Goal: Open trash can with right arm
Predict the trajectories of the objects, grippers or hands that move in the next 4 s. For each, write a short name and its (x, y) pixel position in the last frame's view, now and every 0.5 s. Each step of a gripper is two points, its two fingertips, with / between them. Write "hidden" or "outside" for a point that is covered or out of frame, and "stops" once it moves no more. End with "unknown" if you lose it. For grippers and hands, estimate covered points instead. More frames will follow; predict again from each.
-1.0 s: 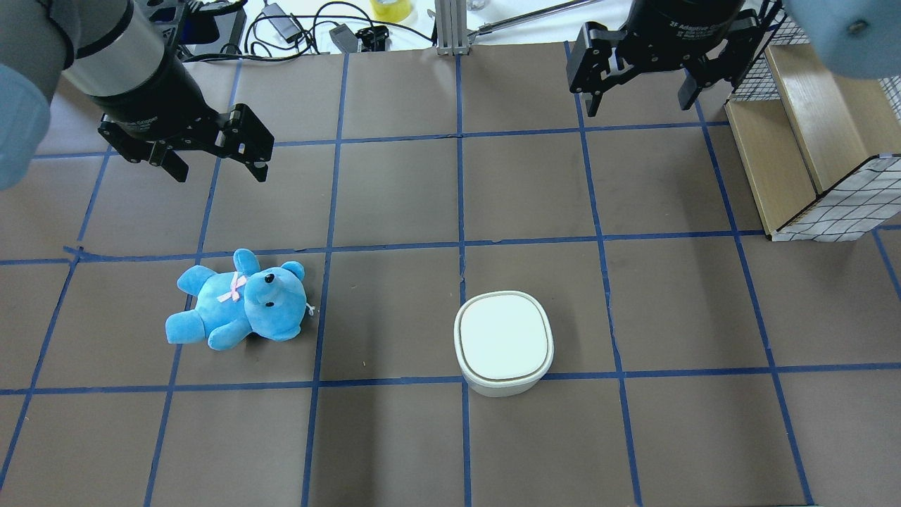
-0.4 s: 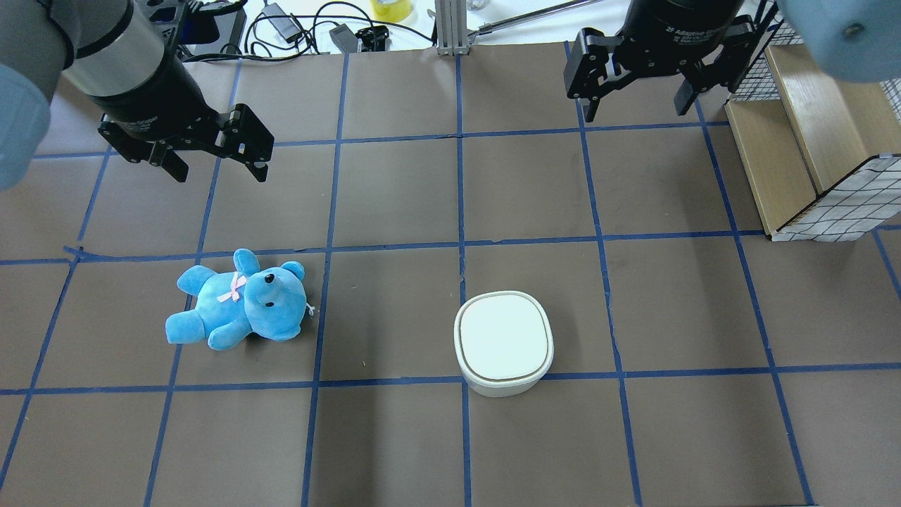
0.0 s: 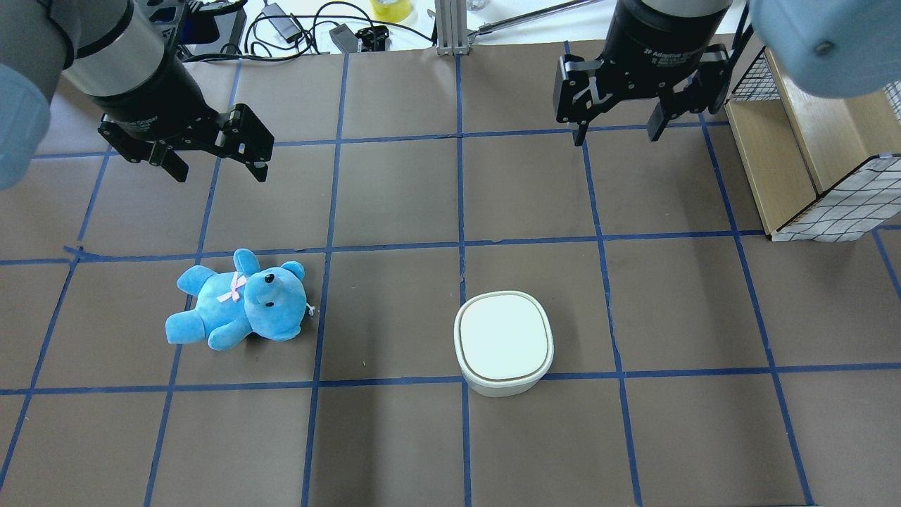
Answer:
robot's right gripper: (578, 139)/(649, 134) (531, 251)/(551, 251) (518, 317)/(523, 317) (516, 326)/(523, 326) (502, 280)/(544, 277) (572, 171)/(652, 165) (613, 133)/(696, 126) stops

